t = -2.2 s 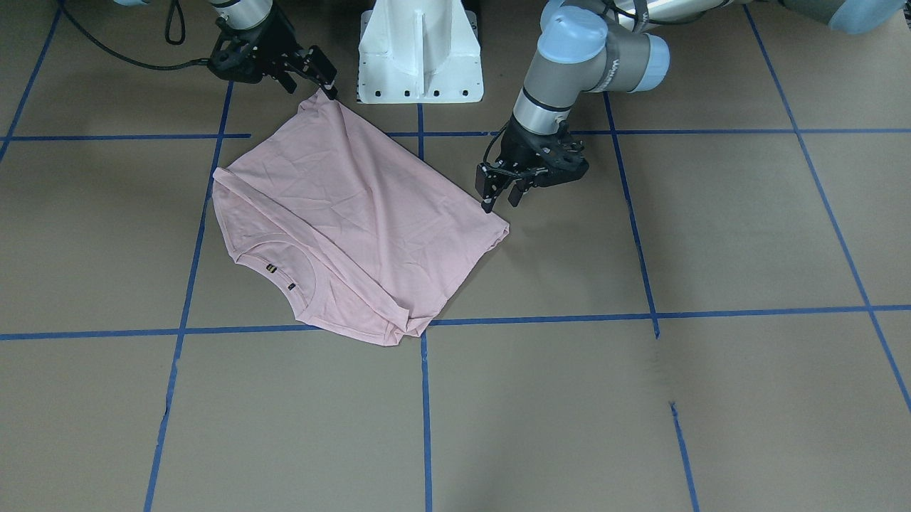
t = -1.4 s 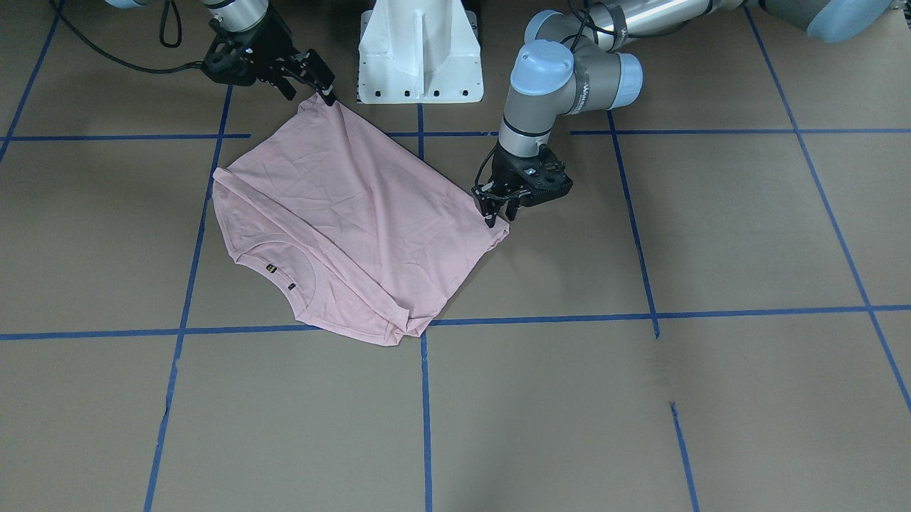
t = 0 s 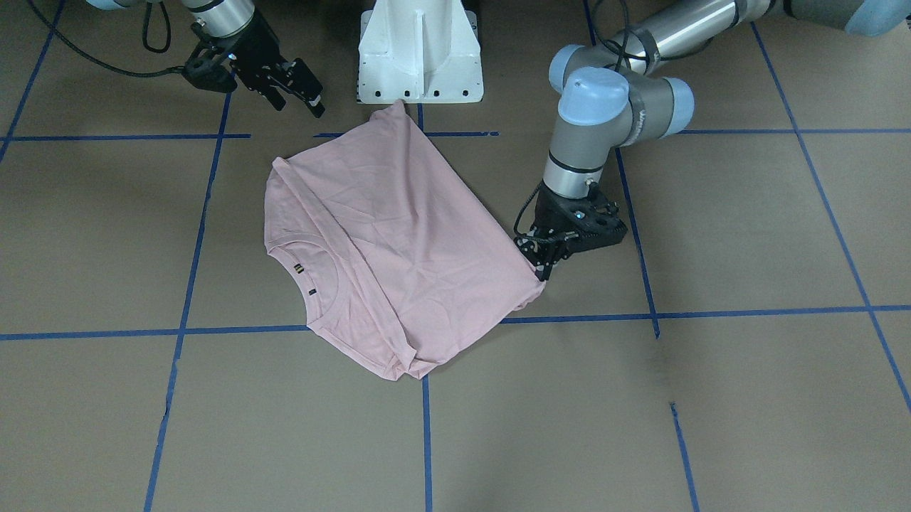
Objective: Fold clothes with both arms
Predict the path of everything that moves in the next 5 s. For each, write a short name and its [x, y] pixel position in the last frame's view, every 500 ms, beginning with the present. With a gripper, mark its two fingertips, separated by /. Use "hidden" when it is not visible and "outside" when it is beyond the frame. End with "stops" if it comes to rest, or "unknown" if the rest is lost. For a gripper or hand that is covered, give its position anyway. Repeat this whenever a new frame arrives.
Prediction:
pink T-shirt: [394, 242] [415, 270] [436, 297] stops
robot's left gripper: [540, 280]/[540, 281] [548, 393]/[548, 393] [549, 404]/[531, 407] [554, 364]/[532, 365] [555, 361]/[533, 362] [555, 360]/[532, 362] [557, 360]/[534, 361] [559, 360]/[536, 361] [558, 359]/[536, 360] [558, 357]/[535, 358] [563, 351]/[541, 352]
robot's right gripper: [321, 117]/[285, 111] [310, 128]/[275, 122] [339, 144]/[303, 138] [382, 169]/[350, 160] [389, 179]/[362, 170] [384, 185]/[359, 176] stops

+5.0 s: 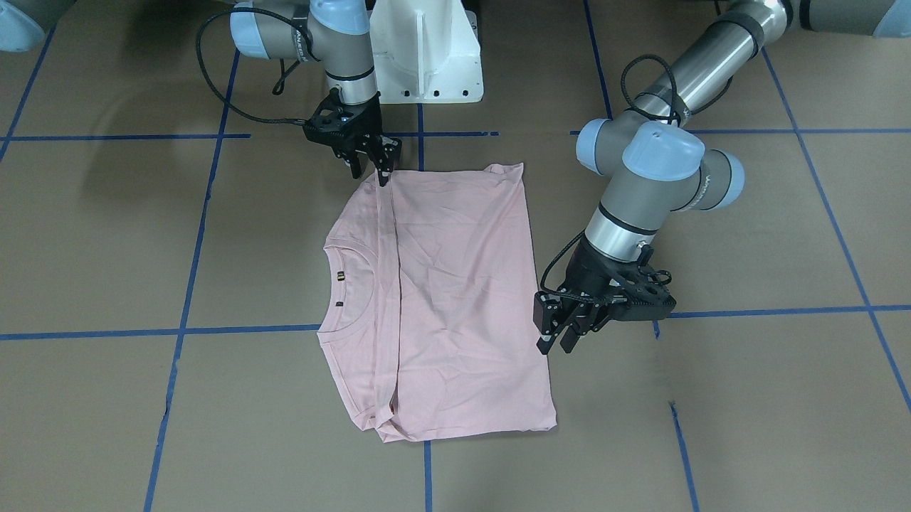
robot's left gripper: [563, 351]/[541, 352] [563, 351]/[541, 352] [564, 350]/[542, 351] [570, 343]/[548, 344] [568, 339]/[546, 339] [567, 338]/[545, 338] [556, 308]/[536, 309] [546, 239]/[526, 240] [542, 191]/[520, 194] [540, 187]/[518, 191] [535, 173]/[512, 179]
robot's right gripper: [384, 186]/[359, 179] [383, 185]/[360, 180] [375, 184]/[370, 183] [376, 184]/[376, 184] [375, 177]/[375, 177] stops

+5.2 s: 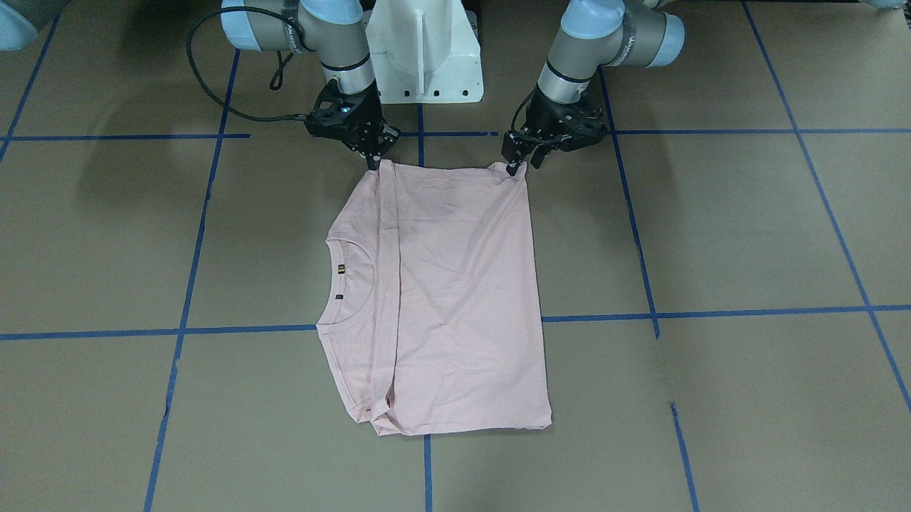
pink T-shirt: [440, 300] [440, 300] [439, 297] [438, 294] [437, 291] [438, 290] [439, 289] [442, 295] [448, 311] stops
robot's left gripper: [533, 169]/[510, 175] [531, 168]/[510, 174] [521, 169]/[520, 169] [512, 152]/[511, 152] [498, 123]/[497, 123] [491, 99]/[490, 99] [519, 160]/[518, 161] [539, 244]/[539, 244] [567, 346]/[566, 346] [615, 381]/[579, 388] [738, 367]/[678, 361]
robot's right gripper: [375, 170]/[375, 170] [376, 170]/[376, 170] [376, 170]/[376, 170] [375, 167]/[375, 167] [351, 149]/[351, 149] [343, 143]/[343, 143] [361, 215]/[361, 215] [366, 294]/[366, 294] [374, 377]/[374, 377] [359, 417]/[322, 400] [239, 416]/[184, 402]

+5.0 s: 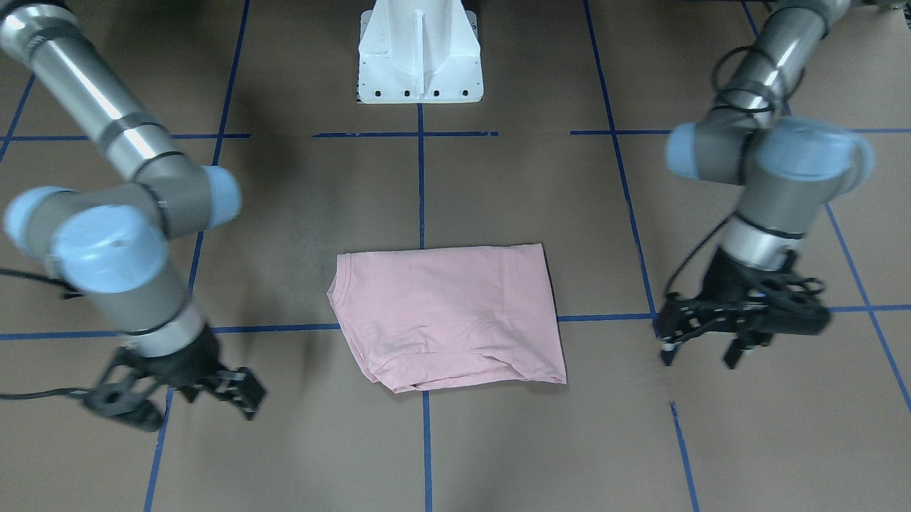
robot's left gripper: [725, 368]/[666, 364] outside/[858, 314] outside outside outside outside outside outside outside outside outside
robot's right gripper: [253, 416]/[198, 401] [26, 394]/outside outside outside outside outside outside outside stops

